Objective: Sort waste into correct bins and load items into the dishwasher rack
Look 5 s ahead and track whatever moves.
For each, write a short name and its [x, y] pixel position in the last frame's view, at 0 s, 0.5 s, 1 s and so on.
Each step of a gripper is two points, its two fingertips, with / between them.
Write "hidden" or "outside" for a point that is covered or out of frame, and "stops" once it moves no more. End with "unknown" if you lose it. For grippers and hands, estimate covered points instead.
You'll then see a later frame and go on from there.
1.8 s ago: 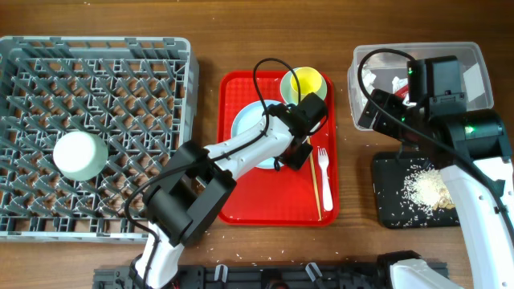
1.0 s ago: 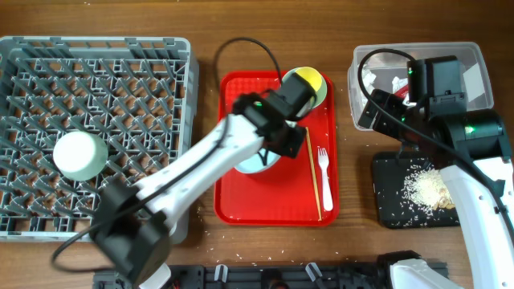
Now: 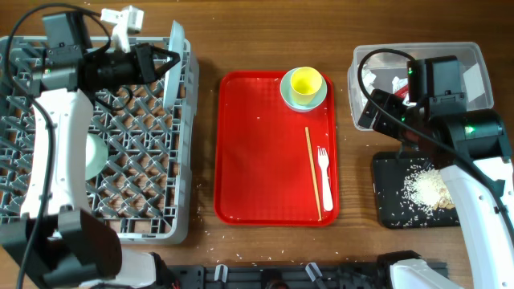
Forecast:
light blue plate: [173, 66] [177, 89] [178, 93] stops
yellow cup: [306, 84] [306, 84] [306, 84] [306, 84] [306, 84] hidden hidden hidden [278, 53] [191, 45] [122, 53]
robot's left gripper: [178, 58]/[178, 58] [168, 59]/[176, 57] [177, 55]/[185, 55] [264, 73]/[281, 81] [277, 66]/[296, 73] [318, 83]/[333, 94] [312, 97]/[322, 107] [311, 98]/[311, 98] [313, 83]/[314, 83] [178, 27]/[178, 27] [107, 44]/[107, 44]

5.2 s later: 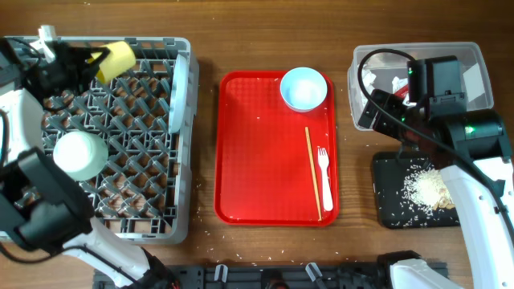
light blue plate: [178, 93] [178, 93] [178, 93] [180, 97] [182, 104] stops
yellow cup: [114, 61] [107, 74] [110, 76] [113, 84] [105, 100] [105, 100] [105, 100] [105, 102] [103, 106] stops
robot's left gripper: [110, 52]/[110, 52] [95, 70]/[94, 69] [99, 69]/[99, 69] [108, 75]/[108, 75] [89, 106]/[90, 99] [64, 92]/[67, 86] [113, 66]/[113, 66] [111, 81]/[111, 81] [111, 88]/[111, 88] [79, 99]/[79, 99] [119, 140]/[122, 137]

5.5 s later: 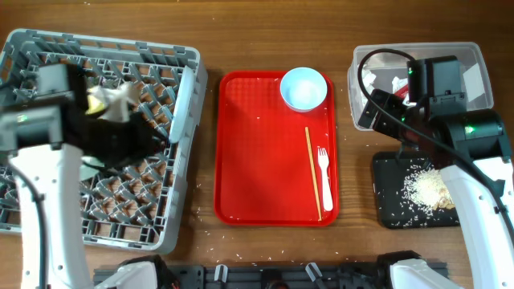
light blue plate: [182, 104] [182, 104] [182, 104] [182, 102] [179, 92] stops
light blue bowl: [304, 89] [304, 89] [304, 89] [304, 89] [304, 89] [304, 89] [302, 90] [292, 94] [287, 95] [285, 93] [280, 85]
robot's left gripper: [164, 147]/[169, 144] [181, 179]/[181, 179] [155, 196]/[155, 196] [168, 194]/[168, 194] [170, 195]/[170, 195] [184, 133]/[202, 126] [275, 79]/[306, 97] [293, 87]/[316, 107] [288, 107]/[305, 120] [290, 112]/[298, 119] [293, 115]/[293, 115]

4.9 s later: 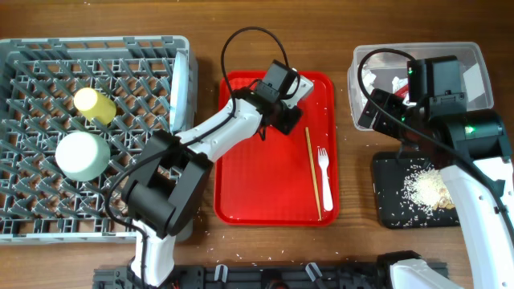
light blue bowl: [284, 92] [265, 57] [147, 67] [45, 79] [32, 87] [34, 112] [35, 117] [36, 117] [41, 116] [47, 115] [46, 115]
robot's left gripper: [293, 116]/[293, 116] [285, 67]/[285, 67] [56, 41]/[56, 41] [37, 68]/[37, 68] [29, 82]/[26, 78] outside outside [33, 106]/[33, 106] [27, 122]/[27, 122] [36, 89]/[36, 89] [159, 53]/[159, 53]

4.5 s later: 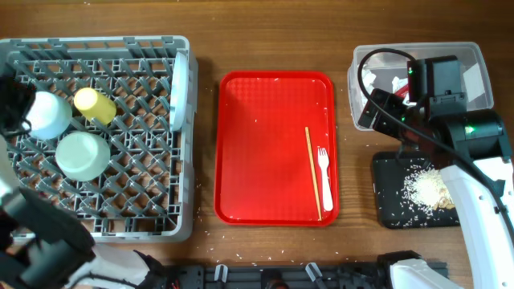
wooden chopstick: [313, 173] [313, 173] [313, 173] [313, 173] [313, 173] [313, 173] [313, 173] [313, 173] [308, 174] [286, 175] [283, 176]
robot's left gripper: [36, 89]/[36, 89] [159, 53]/[159, 53] [274, 119]/[288, 123] [291, 151]/[317, 147] [304, 169]/[323, 166] [295, 170]/[310, 167] [310, 170]/[310, 170] [321, 161]/[321, 161] [317, 166]/[317, 166] [286, 163]/[286, 163] [270, 165]/[286, 160]

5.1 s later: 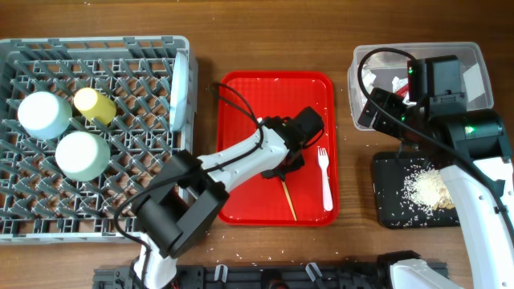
wooden chopstick: [282, 176] [279, 176] [215, 143] [150, 111] [143, 108] [155, 123] [164, 135] stops
robot's left gripper: [272, 168]/[286, 164] [276, 166]/[276, 166] [201, 117]/[201, 117] [148, 83]/[148, 83] [144, 90]/[144, 90] [144, 91]/[152, 91] [206, 114]/[232, 120] [300, 179]/[319, 173] [314, 202]/[328, 194] [321, 197]/[338, 190] [316, 188]/[332, 186]

